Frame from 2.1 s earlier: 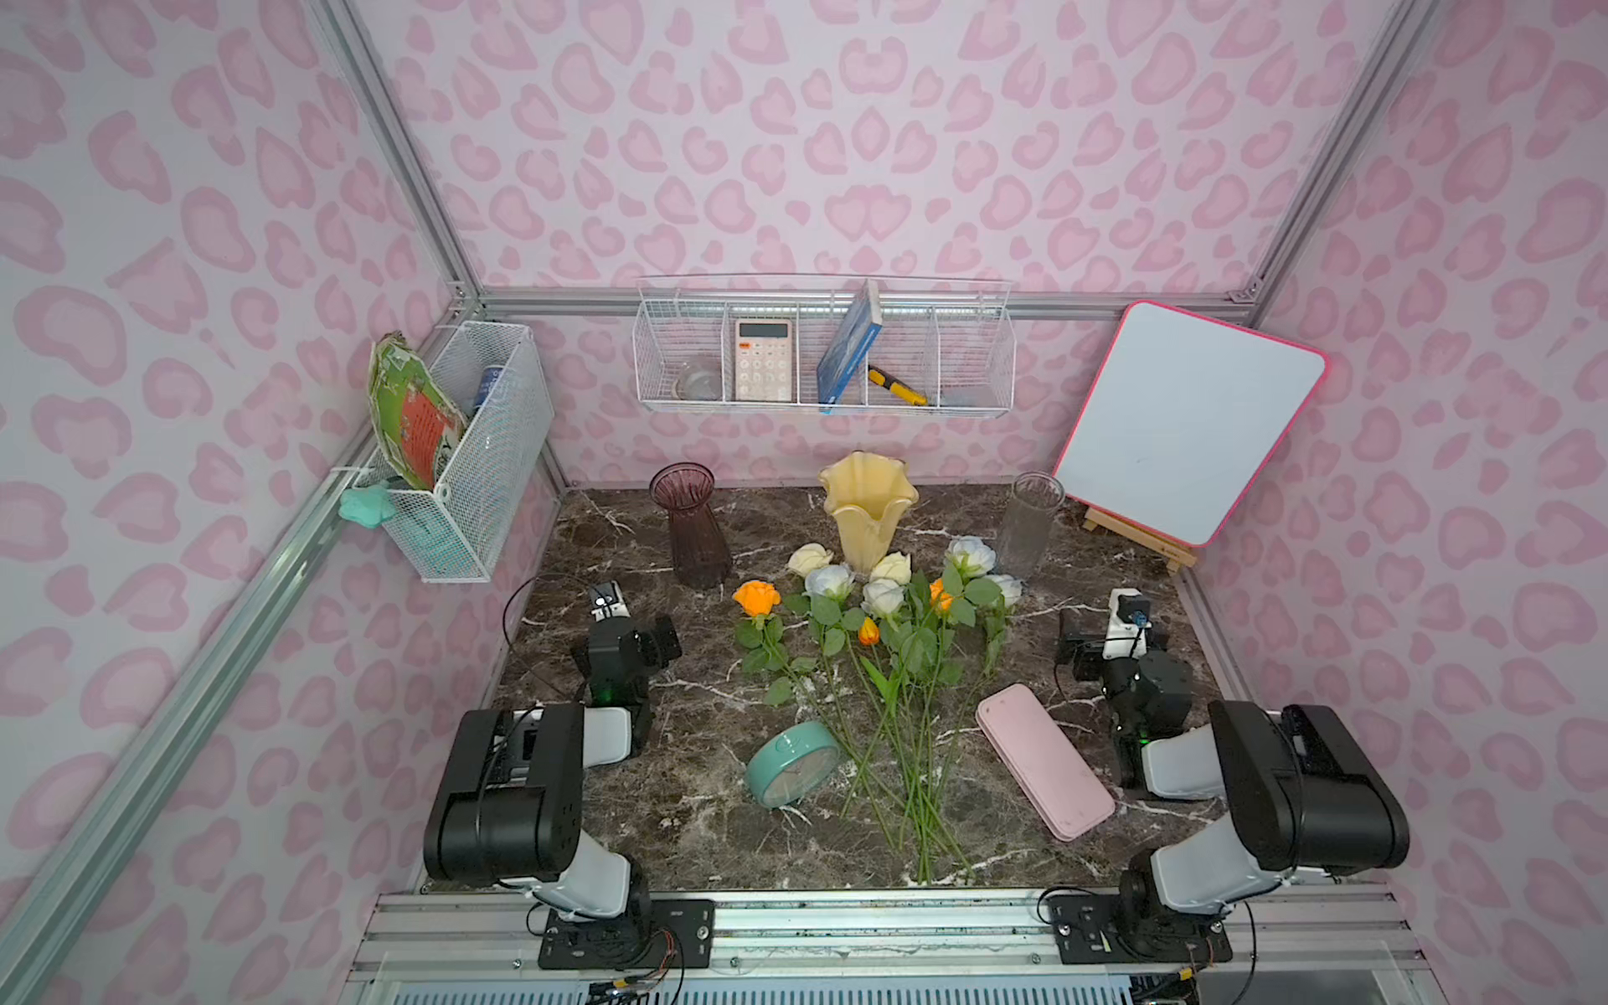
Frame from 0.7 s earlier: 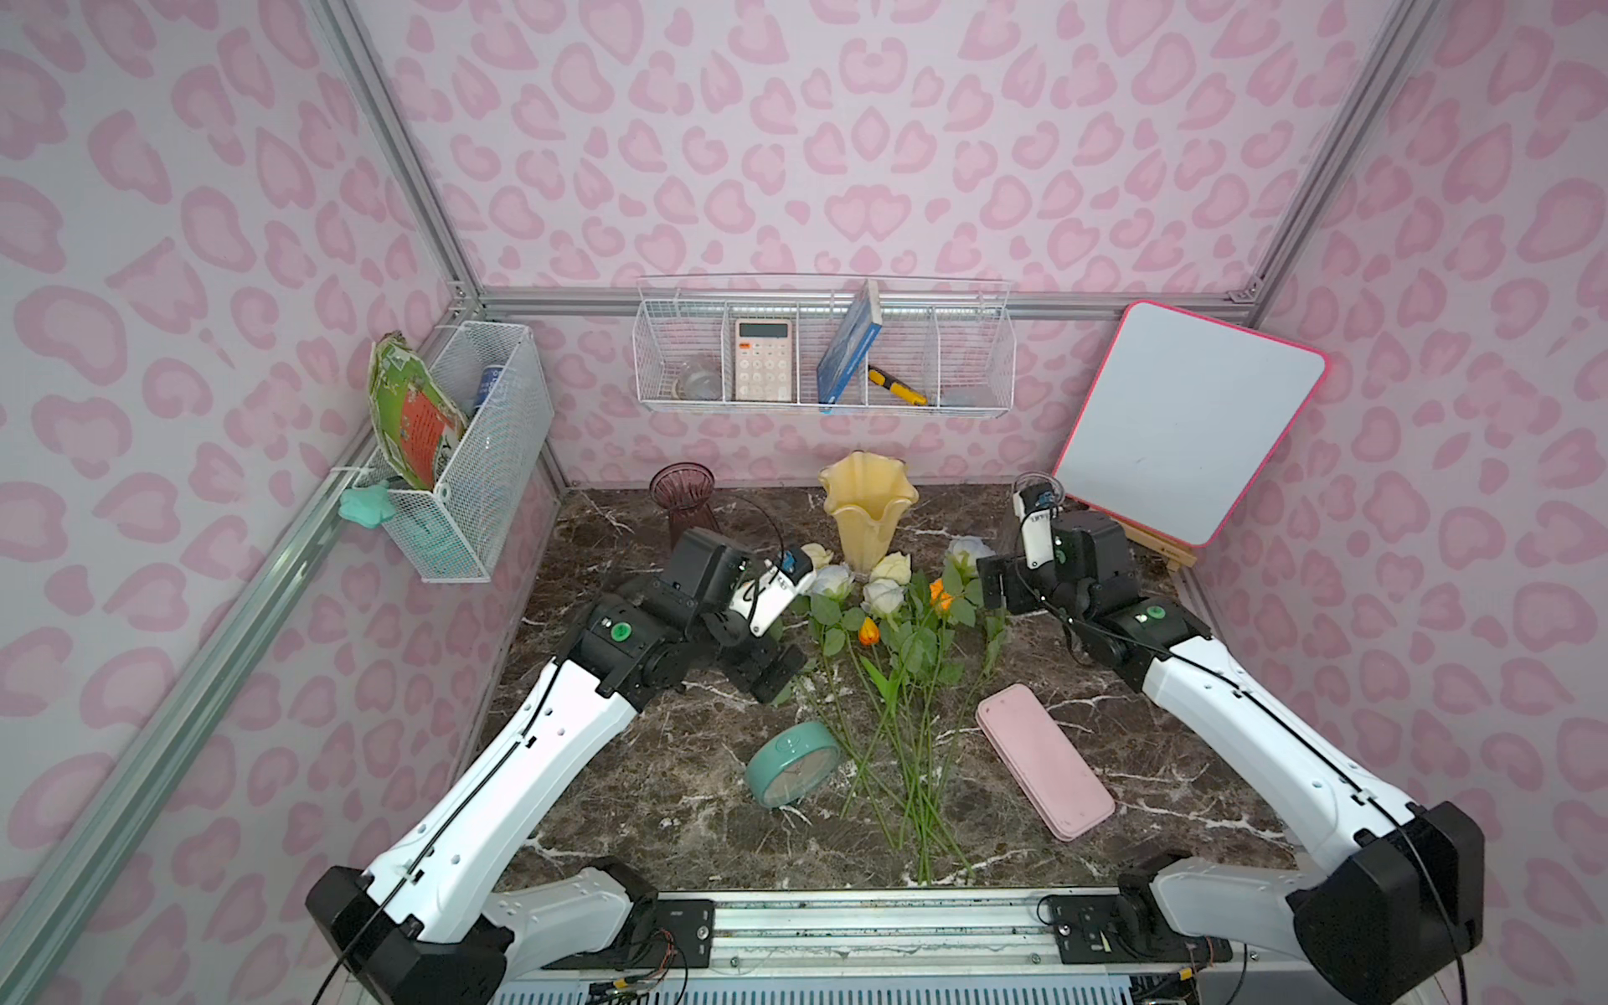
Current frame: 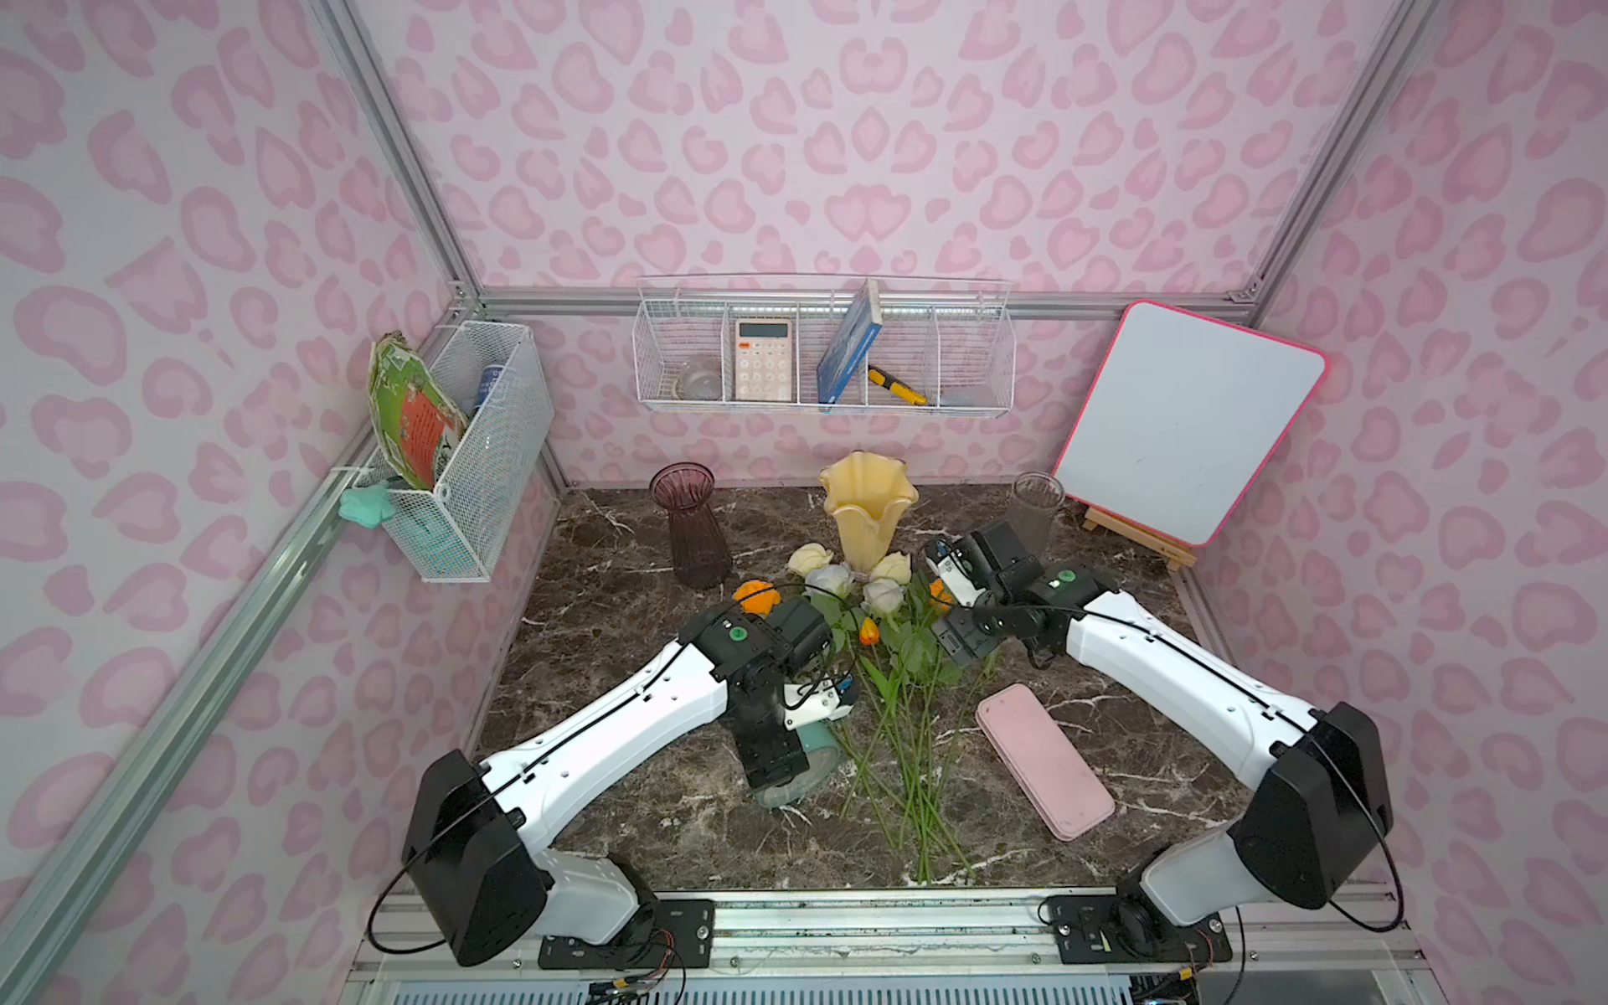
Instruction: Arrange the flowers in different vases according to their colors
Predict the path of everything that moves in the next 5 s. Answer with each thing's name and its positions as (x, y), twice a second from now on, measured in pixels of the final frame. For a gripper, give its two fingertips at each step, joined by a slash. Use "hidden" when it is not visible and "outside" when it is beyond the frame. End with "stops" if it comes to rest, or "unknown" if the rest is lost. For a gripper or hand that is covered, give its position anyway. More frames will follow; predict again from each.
teal round clock: (794, 764) (791, 761) (791, 761) (791, 759) (785, 748) (753, 720) (694, 703) (629, 697) (609, 686) (598, 683) hidden
pink flat case: (1045, 761) (1045, 761) (1047, 763) (1082, 750) (1162, 722) (1195, 709) stops
robot's left gripper: (765, 727)/(785, 784) (770, 738)/(781, 767) (770, 739)/(782, 767) (769, 738)/(782, 765) (764, 723)/(777, 751) (755, 718)/(771, 744) (670, 677)/(692, 697) (610, 675)/(639, 685) (596, 676)/(628, 684) (579, 648)/(621, 656) (590, 615)/(631, 625)
robot's right gripper: (947, 635)/(999, 593) (982, 684)/(1034, 643) (986, 735)/(1031, 690) (1016, 736)/(1060, 701) (1150, 674)/(1172, 670) (1151, 607)/(1228, 601) (1059, 588)/(1131, 575) (1041, 591)/(1110, 572) stops

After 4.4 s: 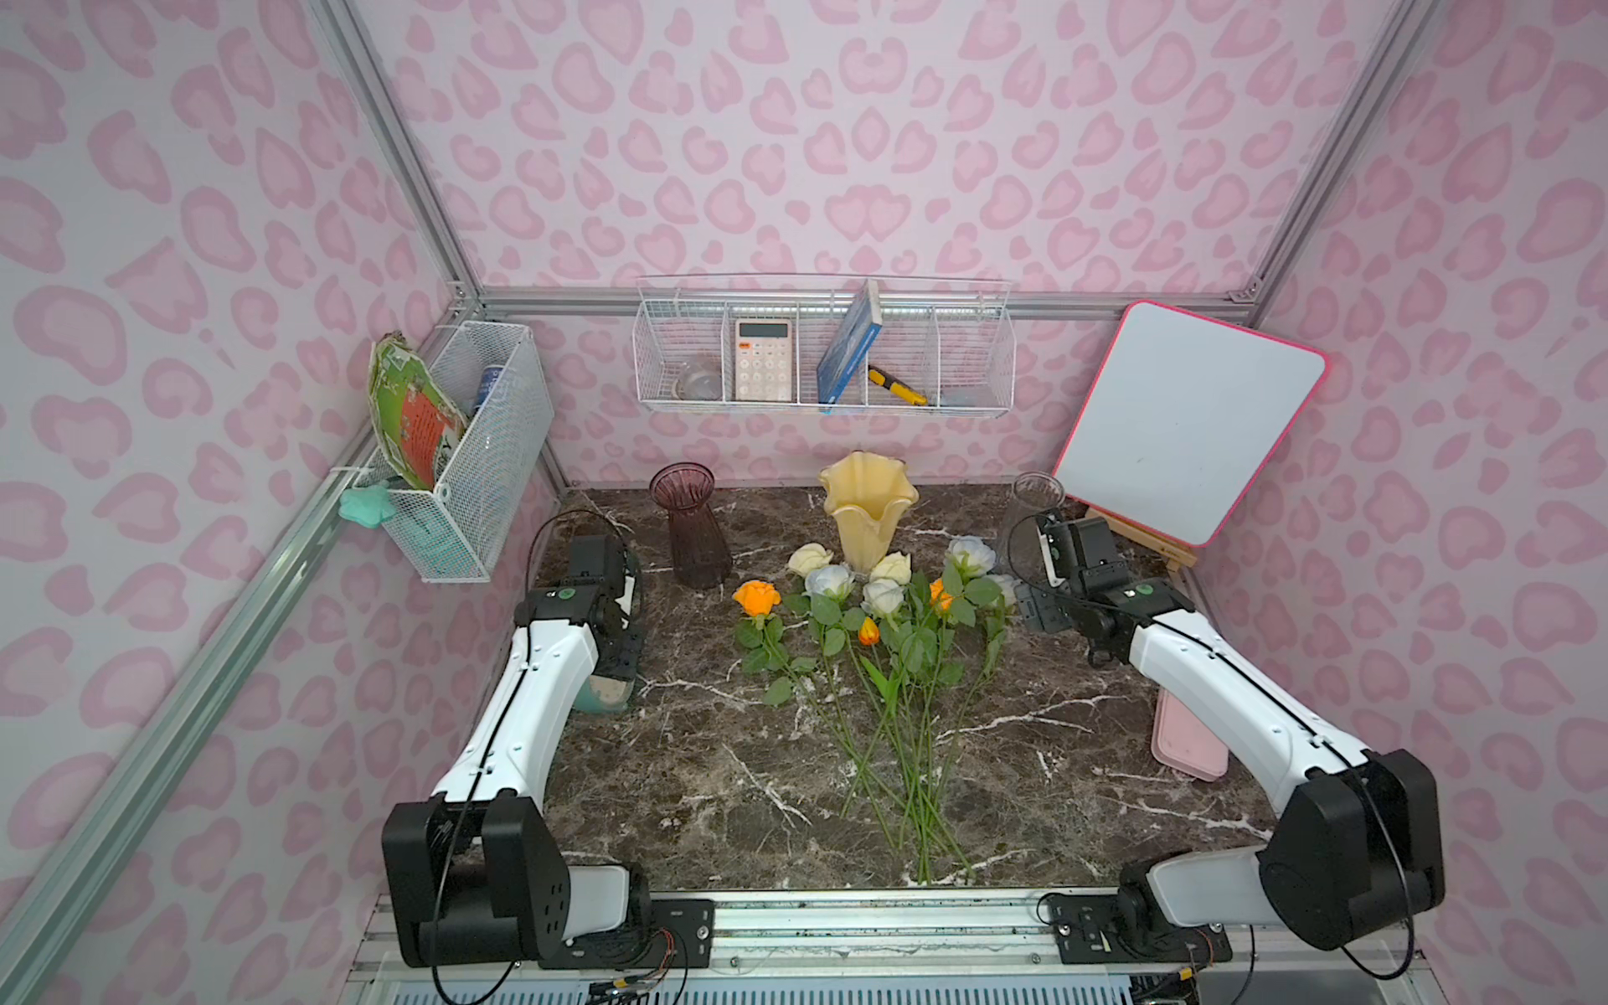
teal round clock: (598, 683) hidden hidden hidden (565, 688) stops
pale blue rose: (945, 656) (945, 656) (945, 656) (945, 656) (945, 656) (945, 656) (945, 656) (945, 656) (941, 651) (923, 633) (912, 651)
robot's left gripper: (583, 655)/(623, 663) (577, 628)/(618, 637) (679, 633)/(722, 637) (759, 692)/(798, 694) (780, 703)/(818, 703) (778, 690)/(817, 689) (778, 681)/(817, 678) (748, 651)/(788, 644) (734, 646)/(774, 638) (766, 686)/(804, 680) (776, 701)/(814, 694)
robot's right gripper: (1033, 599)/(1101, 579) (1032, 597)/(1100, 578) (935, 637)/(996, 618) (910, 658)/(938, 658) (902, 653)/(927, 656) (899, 646)/(913, 648) (902, 649)/(912, 650) (895, 648)/(919, 651) (903, 649)/(909, 650) (912, 635)/(917, 636) (918, 650)/(932, 652)

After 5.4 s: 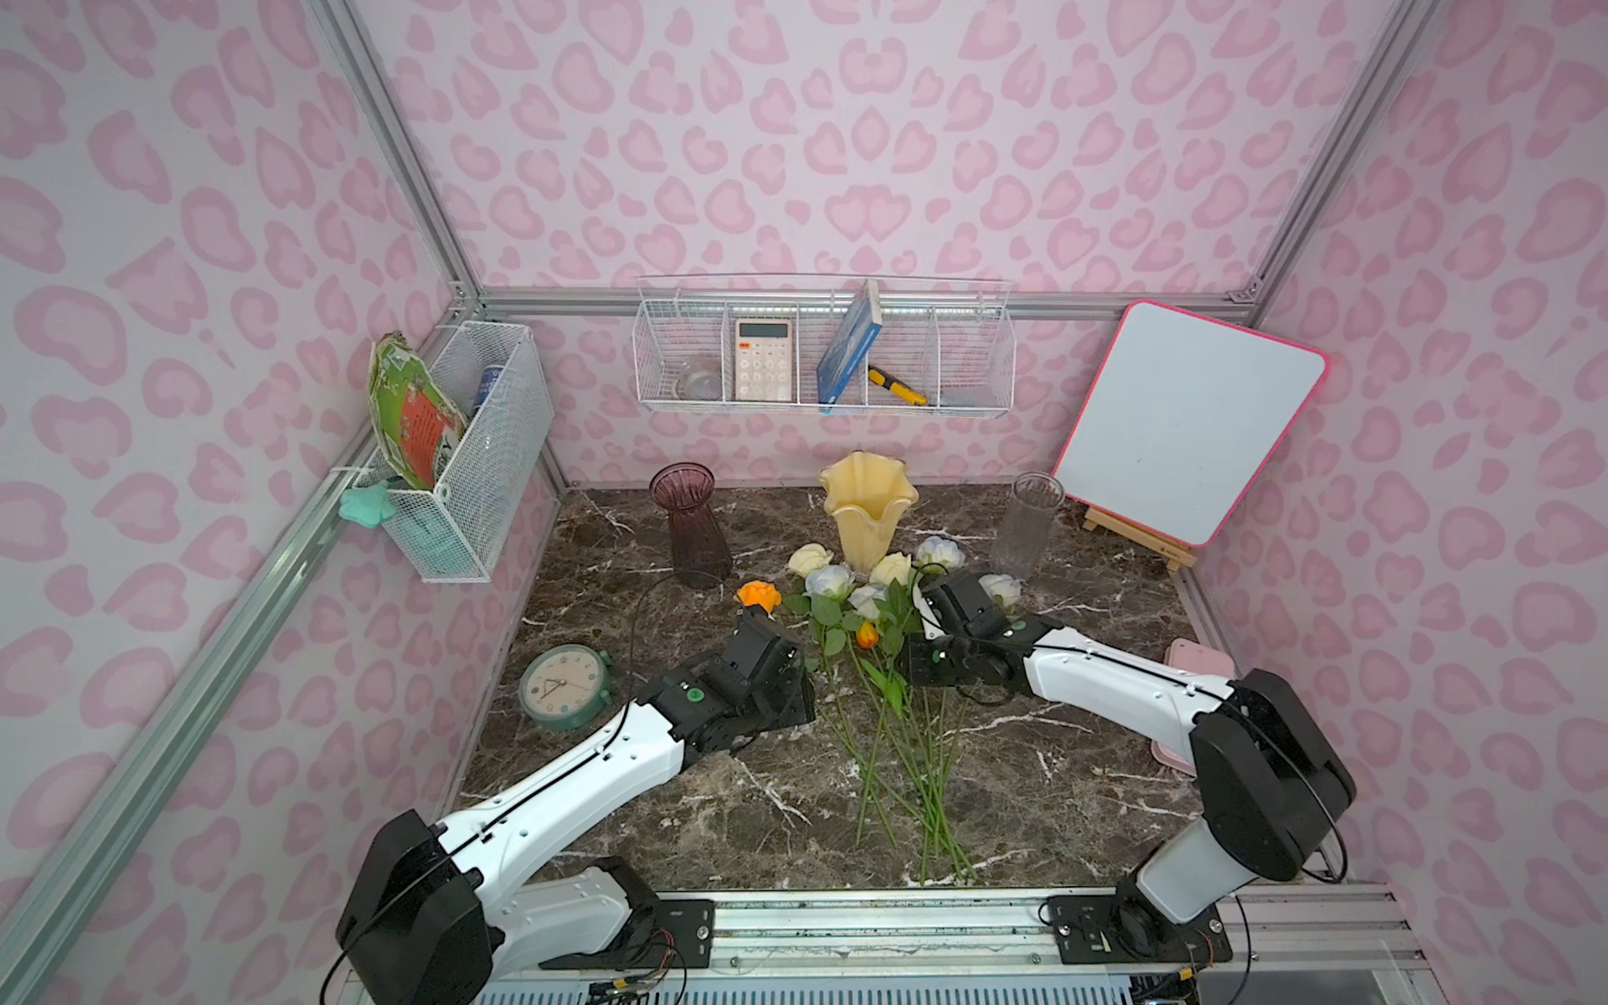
pale blue rose: (912, 653) (912, 653) (912, 653) (905, 648) (909, 607) (971, 474) (1081, 323) (1102, 292) (1099, 295) (1087, 349) (1088, 410)
robot's left gripper: (775, 700)/(813, 693) (771, 705)/(809, 698) (768, 708)/(806, 701) (765, 709)/(803, 702) (765, 709)/(804, 702) (782, 707)/(819, 701) (785, 726)/(821, 718) (796, 732)/(831, 724) (798, 741)/(833, 732) (798, 739)/(833, 728) (804, 724)/(836, 713)
robot's right gripper: (895, 664)/(912, 665) (877, 696)/(894, 697) (872, 702)/(887, 703) (881, 701)/(883, 701) (886, 682)/(889, 682) (941, 546)/(944, 546) (1033, 438)/(1037, 438) (1072, 396)/(1076, 396) (1068, 368)/(1072, 368) (1041, 427)/(1044, 427) (1019, 459)/(1055, 459)

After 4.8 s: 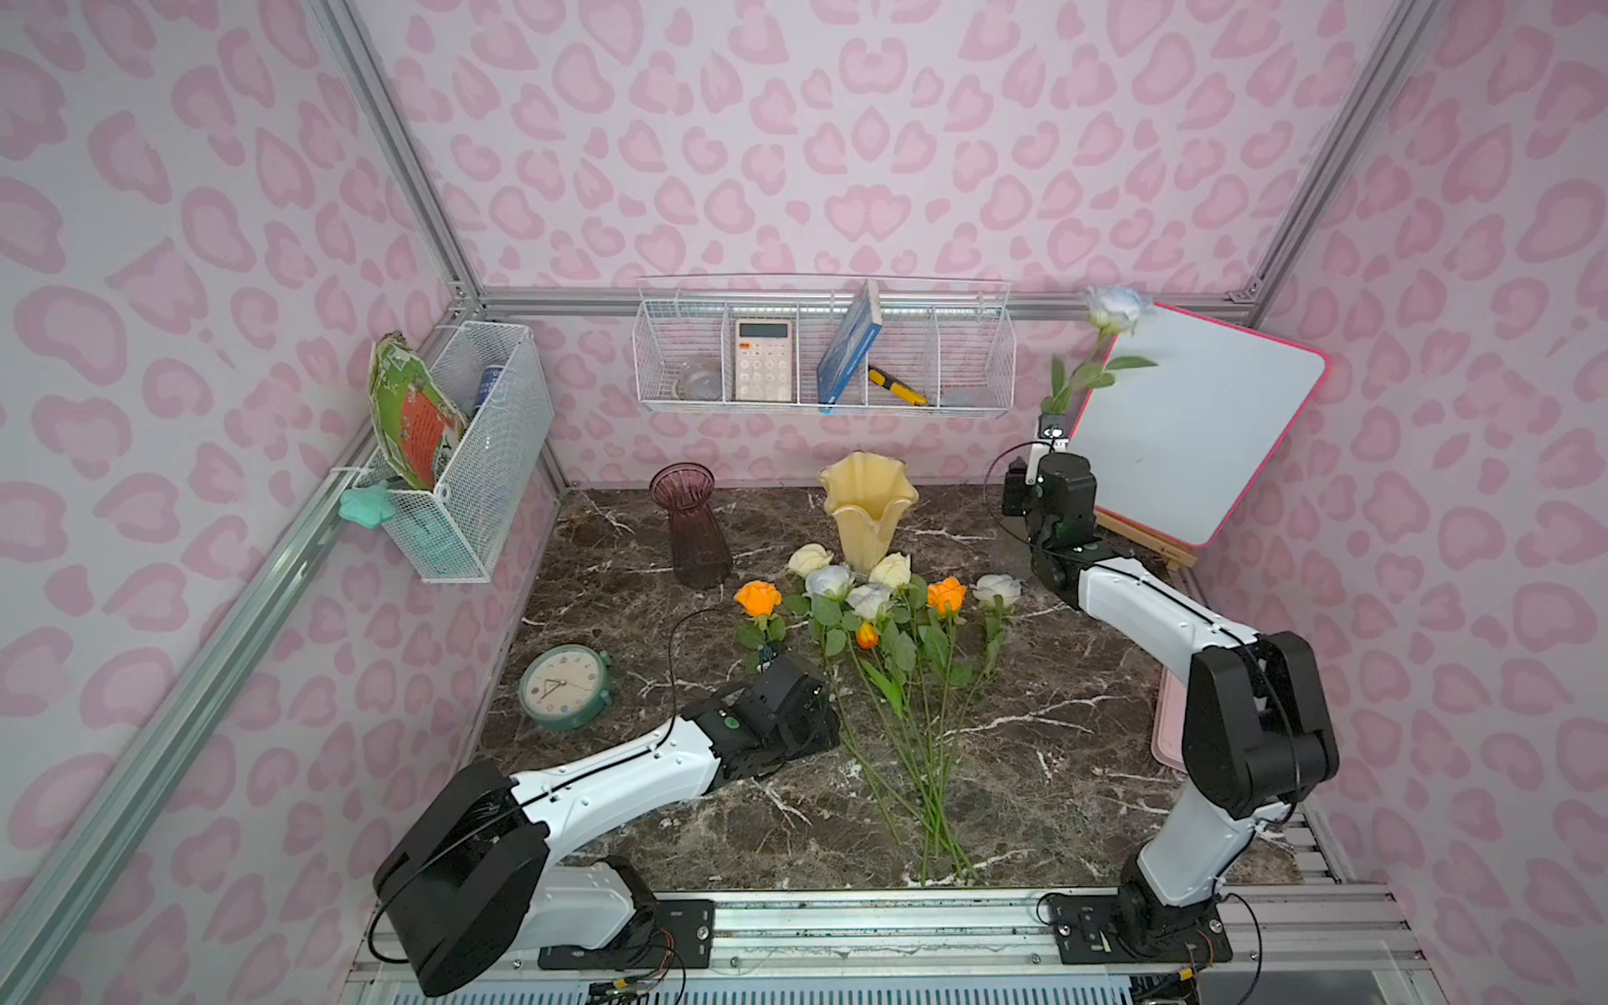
pale blue rose: (1075, 402) (1103, 418) (1131, 435) (1148, 445) stops
orange rose: (801, 686) (801, 686) (801, 686) (802, 686) (805, 686) (807, 677) (804, 602) (814, 477) (872, 275) (893, 248) (909, 249)
robot's left gripper: (803, 732)/(837, 722) (806, 729)/(831, 719) (804, 736)/(828, 724) (815, 729)/(837, 717) (815, 727)/(827, 721) (812, 710)/(815, 708) (799, 673)/(803, 672) (804, 578)/(809, 579) (836, 407)/(840, 408) (874, 355)/(878, 356) (882, 348)/(886, 349)
robot's right gripper: (1020, 458)/(1052, 459) (1022, 452)/(1060, 453) (1024, 448)/(1062, 448) (1027, 449)/(1066, 448) (1033, 450)/(1073, 448) (1035, 449)/(1076, 447) (1033, 448)/(1074, 446) (1020, 445)/(1063, 442) (1018, 457)/(1062, 454) (1013, 475)/(1055, 472) (1002, 498)/(1043, 494)

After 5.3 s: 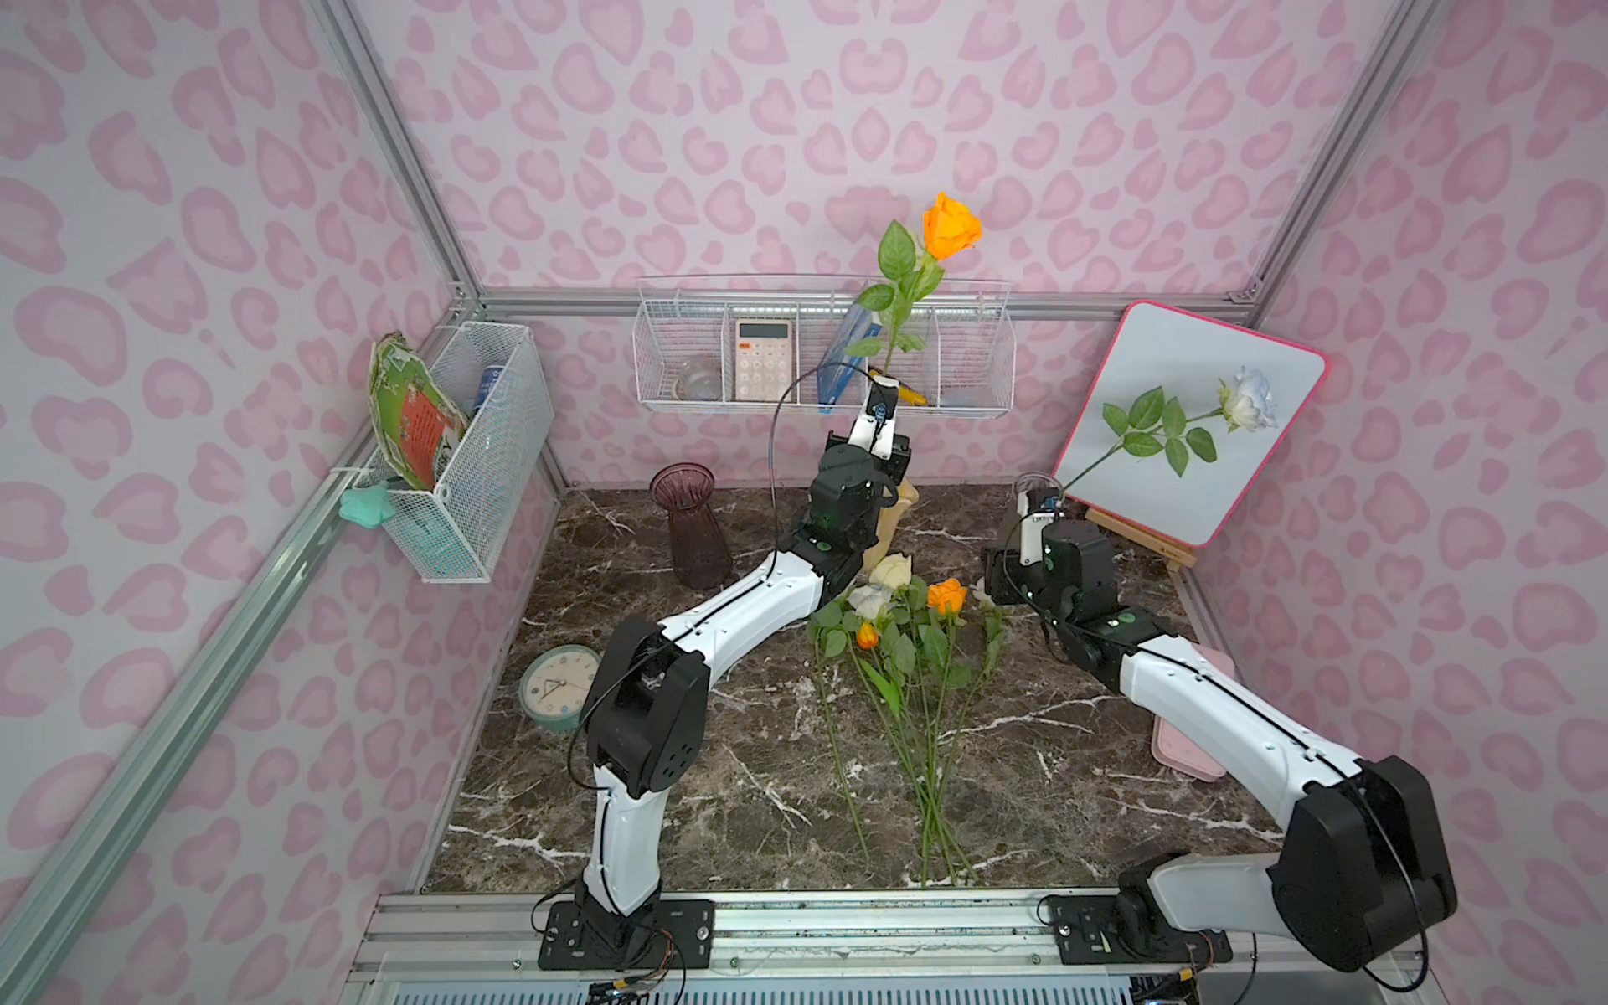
orange rose: (907, 317) (904, 405) (935, 397) stops
pale blue rose: (980, 666) (980, 666) (980, 666) (980, 666) (980, 666) (978, 670) (986, 675) (1014, 621) (1082, 529) (1130, 459) (1133, 409)
robot's left gripper: (877, 400)/(881, 401) (870, 432)/(892, 437) (856, 442)/(890, 448) (849, 445)/(895, 454) (829, 459)/(877, 469) (820, 505)/(868, 517) (817, 583)/(862, 596) (856, 628)/(899, 641) (910, 672)/(947, 685) (944, 700)/(979, 714) (943, 708)/(977, 721)
robot's right gripper: (983, 549)/(1019, 548) (959, 648)/(990, 653) (952, 682)/(983, 689) (961, 694)/(992, 701) (961, 691)/(991, 697) (976, 686)/(986, 688) (988, 685)/(990, 686) (1004, 621)/(1007, 622) (1086, 537)/(1089, 538) (1145, 483)/(1148, 483) (1143, 422)/(1146, 422)

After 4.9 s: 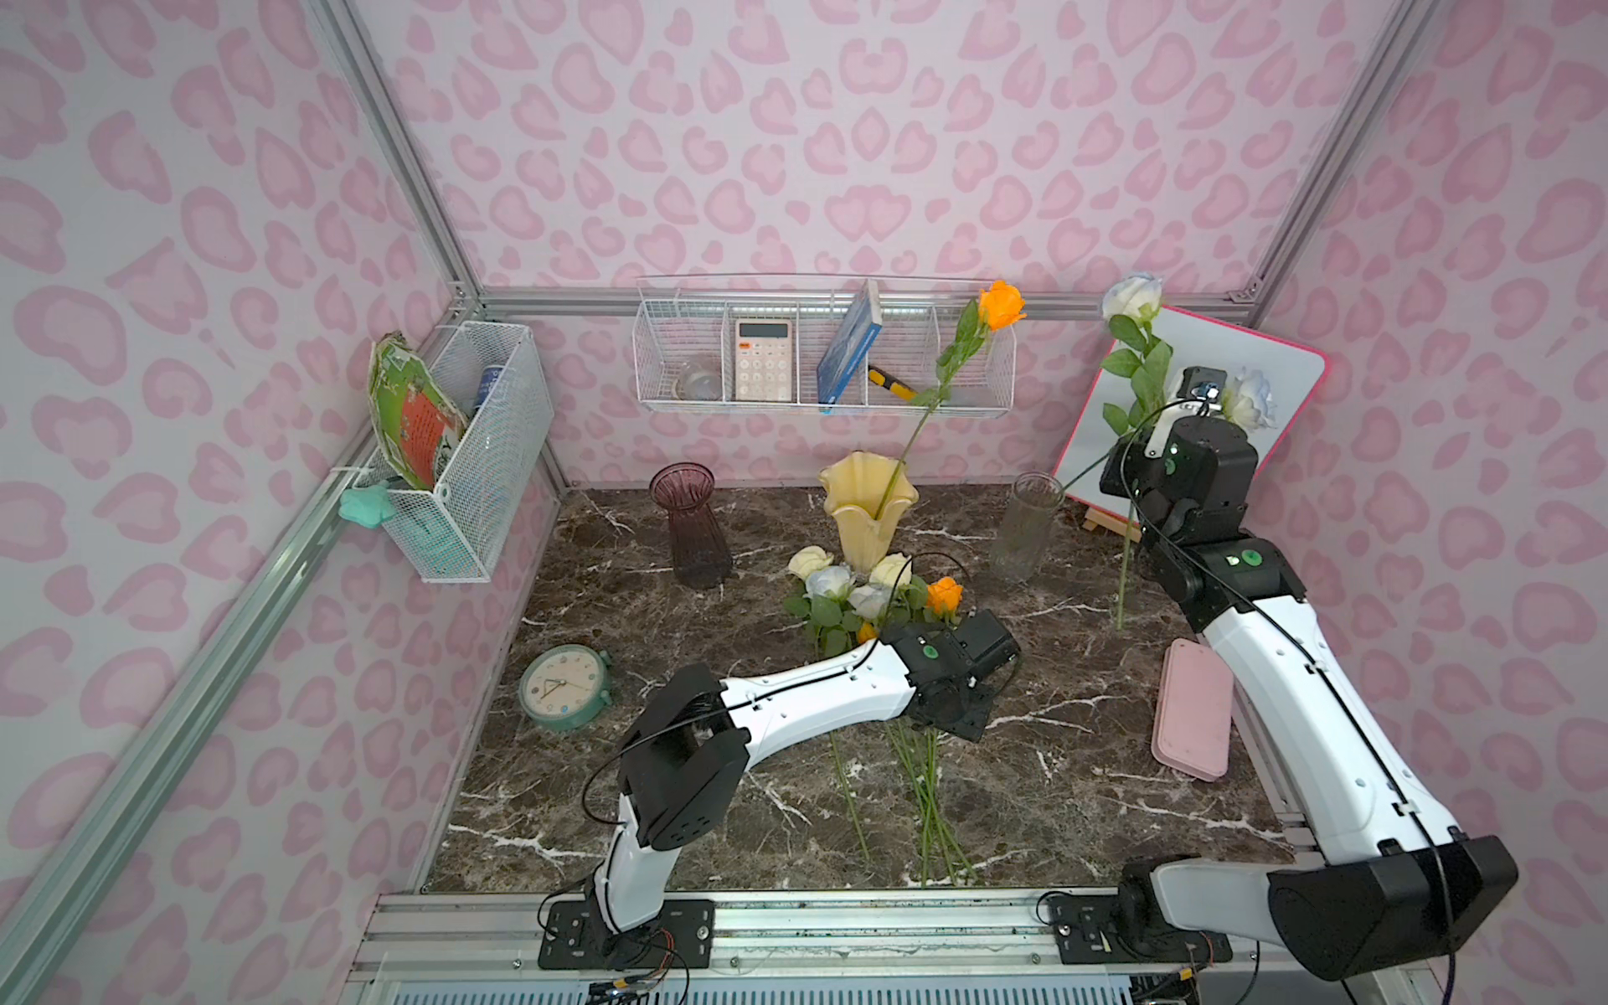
pale blue rose: (1133, 412) (1130, 396) (1114, 385) (1077, 379) (1036, 369) (1030, 342) (1034, 339) (1028, 360) (1010, 392) (1001, 447) (1002, 457)
robot's left gripper: (944, 709)/(978, 722) (934, 696)/(965, 708) (934, 694)/(965, 706) (933, 697)/(963, 708) (918, 711)/(947, 722) (932, 705)/(962, 715) (934, 707)/(964, 717) (935, 705)/(965, 715) (928, 708)/(958, 719) (922, 711)/(951, 721) (890, 729)/(920, 742)
robot's right gripper: (1145, 431)/(1148, 431) (1141, 400)/(1144, 400) (1126, 424)/(1129, 424) (1085, 417)/(1088, 417) (1033, 406)/(1036, 406) (1036, 374)/(1039, 374) (1049, 354)/(1053, 355) (1040, 372)/(1043, 373) (1012, 388)/(1061, 395) (1006, 390)/(1058, 398) (974, 402)/(1037, 404)

